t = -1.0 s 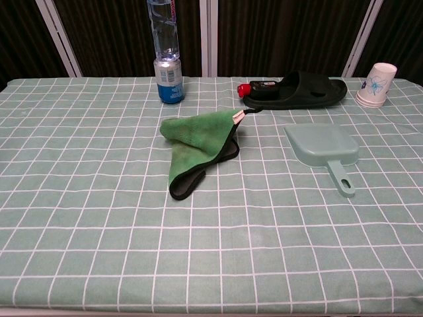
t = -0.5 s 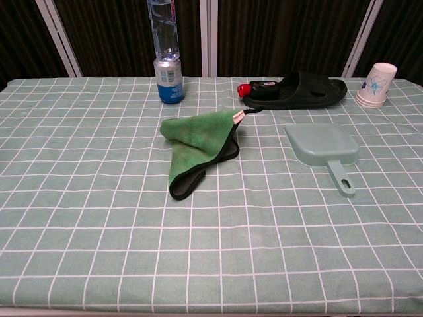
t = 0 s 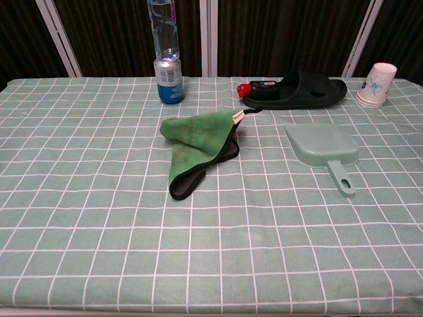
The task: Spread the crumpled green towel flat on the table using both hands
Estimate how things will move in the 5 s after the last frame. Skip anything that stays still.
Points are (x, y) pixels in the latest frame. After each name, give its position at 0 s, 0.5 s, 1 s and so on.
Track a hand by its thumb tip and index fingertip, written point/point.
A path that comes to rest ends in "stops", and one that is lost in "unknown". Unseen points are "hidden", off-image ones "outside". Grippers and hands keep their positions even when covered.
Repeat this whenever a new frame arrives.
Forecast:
green towel with black trim: (199, 145) (199, 145) (199, 145) (198, 145) (196, 135) (200, 111) (169, 103) (161, 104) (156, 106) (159, 103) (159, 96)
left robot hand: outside outside outside outside outside (59, 130)/(73, 85) (112, 143)/(121, 107) (145, 129)/(141, 121) (148, 141)/(139, 126) (142, 149)/(134, 129) (116, 128)/(121, 119)
right robot hand: outside (306, 111)/(291, 83) (251, 118)/(237, 100) (231, 122)/(220, 108) (213, 88)/(202, 72) (192, 44)/(184, 25) (154, 30)/(151, 12) (143, 34)/(140, 15) (137, 39)/(137, 19) (147, 30)/(146, 11) (169, 22)/(165, 7)

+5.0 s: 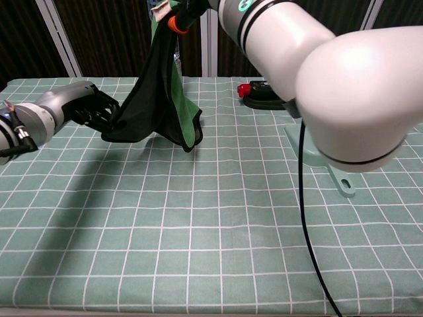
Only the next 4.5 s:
green towel with black trim: (159, 96) (158, 81) (148, 68) (152, 65) (151, 125) (150, 161) (153, 179) (157, 198) stops
left robot hand: (116, 128)/(121, 119) (77, 83)/(88, 67) (73, 38)/(80, 24) (69, 37)/(72, 24) (61, 111)/(51, 101) (52, 160)/(43, 150) (61, 203)/(73, 181) (50, 218)/(96, 160) (20, 178)/(51, 117) outside
right robot hand: (169, 22)/(165, 7) (206, 18)/(200, 4) (197, 12)/(194, 1) (203, 21)/(197, 17) (206, 113)/(200, 97) (216, 170)/(207, 153) (224, 204)/(214, 190) (244, 223)/(230, 205) (284, 204)/(251, 150) outside

